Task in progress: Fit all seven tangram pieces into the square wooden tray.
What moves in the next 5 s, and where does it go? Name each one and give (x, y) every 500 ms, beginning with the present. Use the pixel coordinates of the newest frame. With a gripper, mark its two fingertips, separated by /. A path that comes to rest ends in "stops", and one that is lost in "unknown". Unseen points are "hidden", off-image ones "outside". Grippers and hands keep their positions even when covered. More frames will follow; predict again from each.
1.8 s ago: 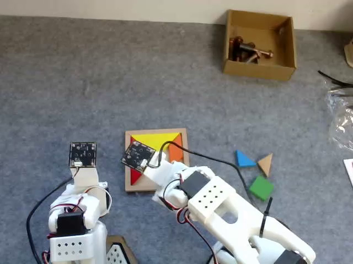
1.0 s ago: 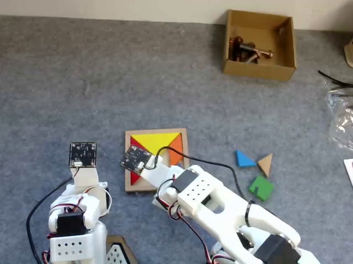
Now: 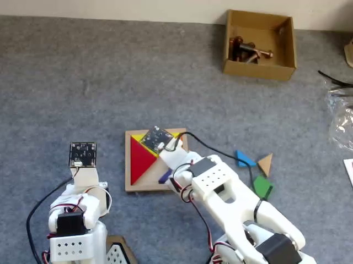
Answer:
right gripper: (180, 170)/(188, 160) (185, 168)/(194, 159) (193, 167)/(202, 158) (213, 164)/(224, 158) (248, 161)/(261, 158) (285, 162)/(297, 160) (269, 170)/(280, 165) (250, 172)/(260, 162) (248, 168)/(256, 158) (245, 168)/(253, 156) (241, 167)/(249, 156)

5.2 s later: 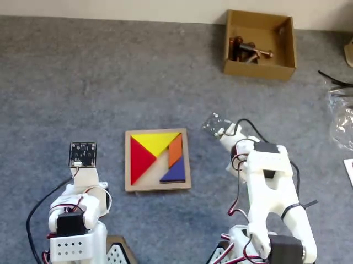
right gripper: (239, 167)/(248, 155) (240, 167)/(249, 155) (242, 166)/(250, 155) (240, 167)/(249, 156) (239, 166)/(248, 155) (238, 165)/(249, 155) (238, 164)/(249, 156) (239, 164)/(249, 157) (234, 163)/(245, 157) (230, 162)/(241, 157) (220, 162)/(230, 157)

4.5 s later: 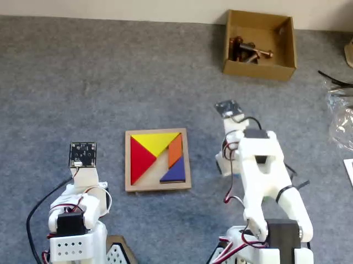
right gripper: (230, 162)/(241, 157) (220, 162)/(230, 157) (209, 162)/(220, 156) (199, 162)/(209, 156) (198, 161)/(208, 154) (197, 160)/(206, 152) (195, 158)/(204, 150) (194, 156)/(202, 147) (192, 154)/(200, 145) (191, 152)/(199, 143) (190, 152)/(200, 142)

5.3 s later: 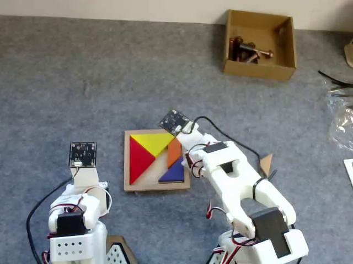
right gripper: (190, 152)/(201, 141) (200, 154)/(211, 143) (210, 156)/(221, 146) (206, 158)/(217, 148) (195, 155)/(206, 145) (189, 153)/(201, 143) (190, 151)/(202, 141) stops

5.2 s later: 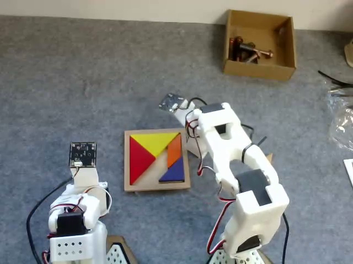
small blue triangle: hidden hidden hidden hidden hidden (186, 167) (177, 170) (168, 173) (163, 174) hidden hidden
right gripper: (192, 151)/(201, 140) (192, 150)/(202, 141) (192, 150)/(202, 142) (189, 155)/(199, 149) (185, 161)/(196, 155) (181, 167)/(192, 162) (172, 169)/(183, 165) (162, 172)/(174, 169) (157, 170)/(170, 169) (158, 163)/(171, 164) (161, 161)/(173, 162)

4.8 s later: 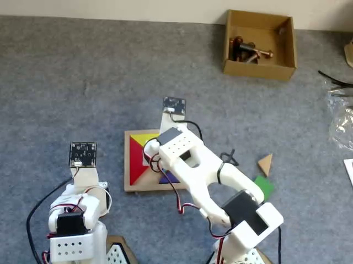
square wooden tray: (156, 160) (158, 160) (160, 160) (162, 160) (163, 160) (163, 160) (163, 159) (165, 159) (167, 159) (172, 158) (172, 158)
large red triangle: (139, 160) (140, 160) (143, 160) (145, 160) (145, 160) (145, 160) (145, 160) (147, 160) (150, 160) (155, 160) (155, 160)
large yellow triangle: (155, 142) (156, 142) (158, 142) (160, 142) (160, 142) (160, 142) (160, 142) (161, 141) (163, 141) (168, 140) (168, 140)
purple triangle: (174, 173) (176, 173) (179, 172) (181, 171) (181, 171) (181, 171) (182, 171) (184, 170) (186, 168) (192, 167) (192, 167)
right gripper: (159, 161)/(172, 163) (162, 161)/(174, 161) (164, 161)/(176, 160) (164, 161)/(177, 160) (163, 162)/(176, 160) (163, 162)/(175, 160) (164, 162)/(177, 159) (165, 161)/(179, 158) (165, 161)/(182, 158) stops

